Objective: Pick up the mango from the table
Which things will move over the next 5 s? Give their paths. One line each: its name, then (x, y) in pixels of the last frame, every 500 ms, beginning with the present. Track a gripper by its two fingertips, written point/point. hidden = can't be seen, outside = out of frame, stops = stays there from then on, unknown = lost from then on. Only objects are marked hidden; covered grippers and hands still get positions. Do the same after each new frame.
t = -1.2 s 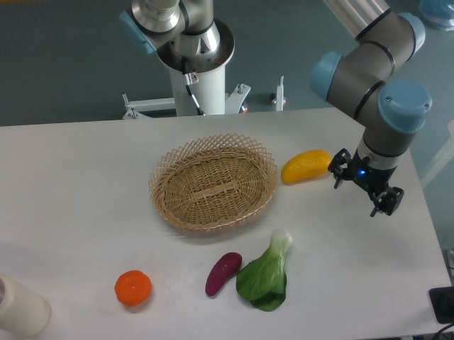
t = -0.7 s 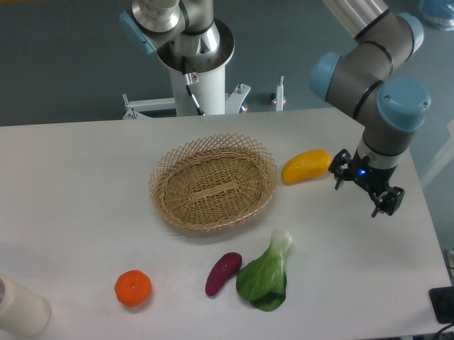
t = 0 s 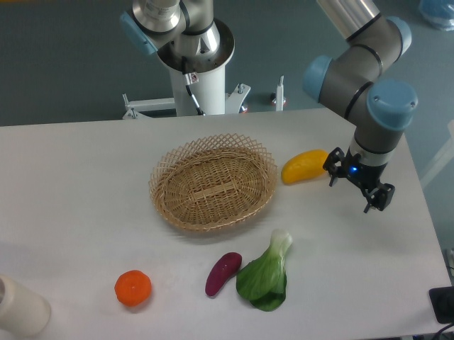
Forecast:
yellow mango: (306, 166) (306, 166) (306, 166) (306, 166) (306, 166) (306, 166) (305, 166) (312, 166) (326, 166) (341, 172) (348, 181)
gripper: (368, 208)/(336, 185) (351, 195)/(323, 170) (331, 180)/(306, 155) (322, 172)/(299, 147) (317, 171)/(295, 145) (314, 173)/(292, 148) (311, 174)/(289, 150) (309, 172)/(297, 159) (329, 173)/(315, 159) (344, 179)/(329, 166) (352, 189)/(336, 176)

